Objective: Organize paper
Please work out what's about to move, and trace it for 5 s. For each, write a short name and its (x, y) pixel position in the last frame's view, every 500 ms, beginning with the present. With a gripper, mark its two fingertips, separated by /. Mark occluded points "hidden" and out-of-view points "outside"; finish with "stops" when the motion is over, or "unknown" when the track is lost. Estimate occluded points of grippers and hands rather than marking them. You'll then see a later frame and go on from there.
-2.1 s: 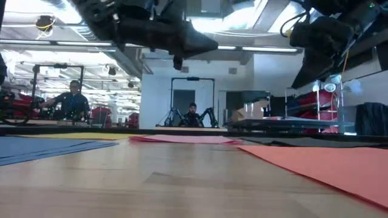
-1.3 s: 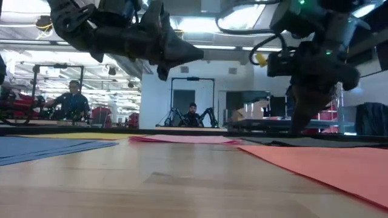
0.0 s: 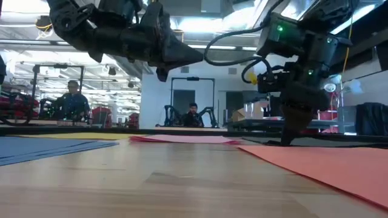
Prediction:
blue paper stack: (35, 148) (35, 148) (35, 148) (35, 148) (53, 164) (62, 167) (62, 167) (62, 170) stops
left gripper: (202, 58)/(201, 56) (202, 61)/(201, 59) (100, 100)/(104, 97) (0, 139)/(3, 134) (55, 148)/(59, 146) (47, 123)/(53, 121) (52, 137)/(58, 135) (53, 145)/(59, 143) (38, 143)/(45, 141) outside outside
right gripper: (284, 145)/(287, 145) (284, 145)/(287, 145) (251, 123)/(254, 122) (224, 115)/(226, 114) (222, 114)/(224, 113) (219, 111)/(221, 111) (215, 113)/(217, 112) (212, 113)/(215, 113) (214, 114)/(217, 113) (211, 119)/(214, 118) (199, 130)/(202, 130)

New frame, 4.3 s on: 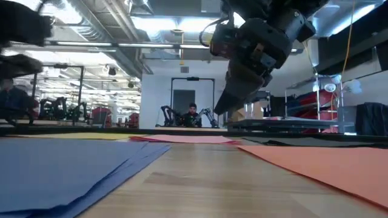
right gripper: (216, 114)/(218, 113) (204, 126)/(207, 125) (192, 137)/(195, 137) (181, 149)/(184, 148) (178, 149)/(181, 148) (178, 149)/(181, 148) (177, 149)/(180, 148) (179, 149)/(182, 148) (183, 149)/(186, 148) (171, 132)/(173, 131) (150, 134)/(152, 133)

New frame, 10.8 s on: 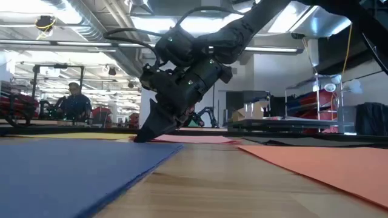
right gripper: (135, 142)/(138, 142) (137, 142)/(139, 142) (143, 137)/(145, 137) (156, 125)/(159, 125) (208, 142)/(212, 141) (163, 140)/(167, 140) (173, 173)/(178, 172) (157, 178)/(162, 177) (151, 178)/(157, 177) (151, 178)/(157, 177) (168, 173)/(173, 172)

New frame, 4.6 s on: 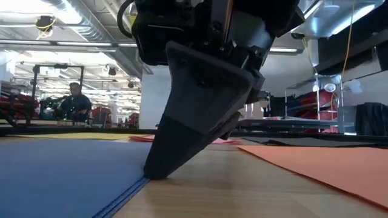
left gripper: outside outside outside (5, 144)/(11, 142) (17, 143)/(24, 141) (22, 142)/(28, 141) (23, 142)/(29, 141) (23, 142)/(29, 141) (23, 142)/(29, 141) (23, 140)/(29, 139) (23, 111)/(28, 109)
right gripper: (152, 178)/(157, 177) (172, 172)/(177, 171) (192, 165)/(196, 165) (188, 151)/(191, 150) (186, 147)/(189, 146) (185, 147)/(188, 146) (185, 147)/(188, 146) (185, 147)/(188, 146) (184, 147)/(187, 146) (187, 147)/(190, 146) (203, 146)/(206, 145)

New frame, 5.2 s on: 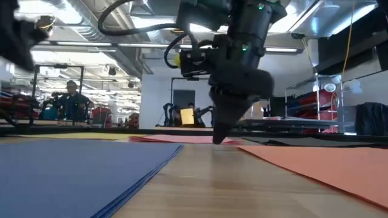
pink paper stack: (185, 139) (185, 139) (185, 139) (185, 139) (185, 139) (185, 139) (185, 139) (182, 139) (177, 139) (172, 139) (172, 139)
left gripper: (30, 71)/(33, 69) (47, 45)/(51, 44) (143, 71)/(146, 69) (181, 89)/(184, 87) (195, 103)/(198, 102) (193, 124)/(196, 123) (190, 137)/(192, 136) (186, 139)/(189, 138) (184, 132)/(186, 131) (191, 122)/(193, 122) (212, 123)/(214, 123)
right gripper: (215, 144)/(218, 143) (226, 130)/(230, 129) (280, 100)/(283, 99) (299, 101)/(301, 101) (292, 118)/(295, 118) (287, 128)/(289, 128) (285, 131)/(287, 130) (285, 131)/(287, 131) (285, 131)/(287, 130) (294, 130)/(296, 130) (315, 132)/(317, 131)

